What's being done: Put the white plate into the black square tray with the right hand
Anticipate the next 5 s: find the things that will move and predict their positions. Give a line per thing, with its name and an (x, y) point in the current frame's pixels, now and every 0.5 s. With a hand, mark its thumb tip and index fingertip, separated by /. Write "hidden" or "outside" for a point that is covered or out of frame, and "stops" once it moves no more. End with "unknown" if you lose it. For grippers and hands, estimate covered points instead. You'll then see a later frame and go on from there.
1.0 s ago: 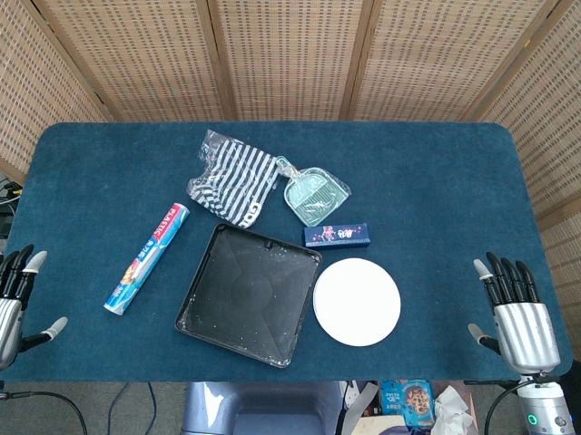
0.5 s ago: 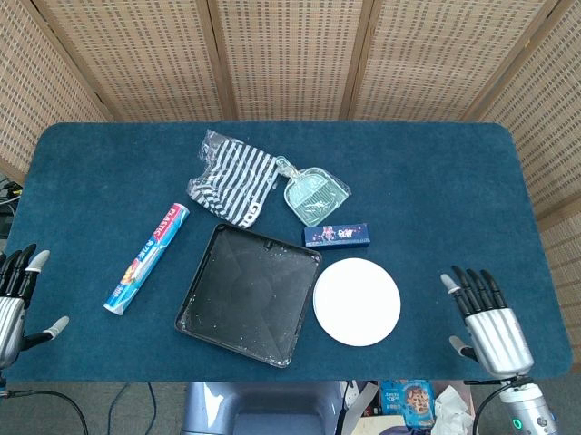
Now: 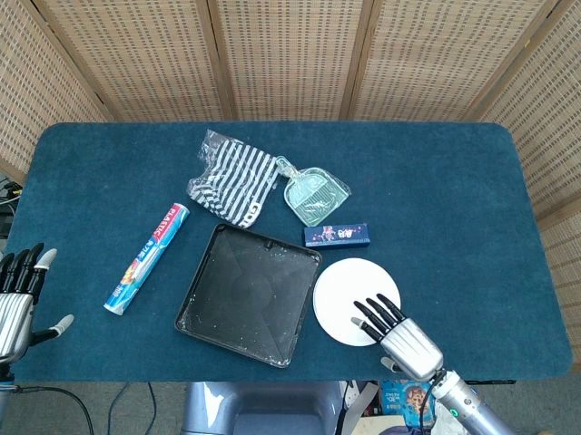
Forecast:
white round plate: (357, 302) (357, 302) (357, 299) (359, 287) (363, 278) (387, 271) (348, 261) (267, 273) (230, 286) (239, 285) (244, 285)
left robot hand: (72, 317)/(54, 250) (73, 315)/(56, 249) (73, 315)/(57, 249) (74, 315)/(58, 249) (75, 315)/(60, 249) (76, 315)/(61, 250) (76, 312)/(61, 246) (74, 304)/(59, 239) stops
right robot hand: (382, 360)/(353, 319) (366, 349)/(335, 319) (363, 339)/(336, 312) (365, 322)/(343, 297) (372, 308)/(357, 290) (399, 297)/(389, 283) (360, 279)/(352, 269) (278, 280)/(269, 277) (238, 288)/(228, 288) (249, 283)/(220, 271) (333, 266)/(305, 244)

